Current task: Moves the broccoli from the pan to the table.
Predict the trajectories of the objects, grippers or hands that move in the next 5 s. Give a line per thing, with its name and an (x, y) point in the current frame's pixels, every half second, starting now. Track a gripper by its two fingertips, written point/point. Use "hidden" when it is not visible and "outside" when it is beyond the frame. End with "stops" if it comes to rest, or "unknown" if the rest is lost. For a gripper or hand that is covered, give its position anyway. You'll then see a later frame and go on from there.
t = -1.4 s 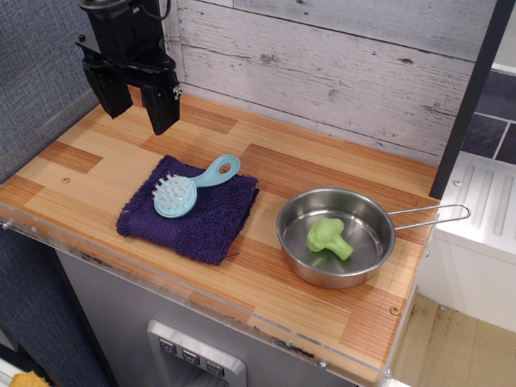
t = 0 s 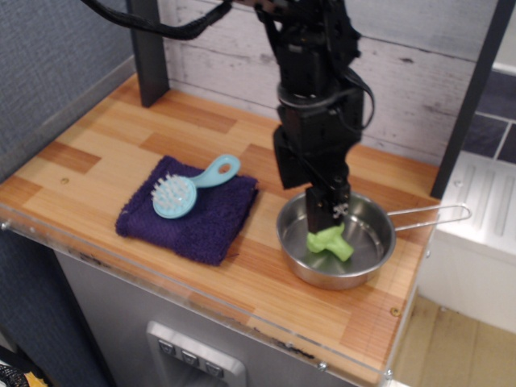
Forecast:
green toy broccoli: (329, 238) (329, 235) (328, 216) (304, 143) (315, 134) (321, 157) (288, 161) (287, 158) stops
black robot gripper: (293, 185)/(321, 230) (317, 209)/(338, 246) (331, 208)/(348, 237) (307, 134)/(326, 157) (313, 129)/(333, 151) (312, 153)/(334, 177) (268, 151)/(308, 173) (213, 114)/(266, 130) (191, 108)/(244, 125) (187, 107)/(238, 126) (184, 106)/(233, 127)

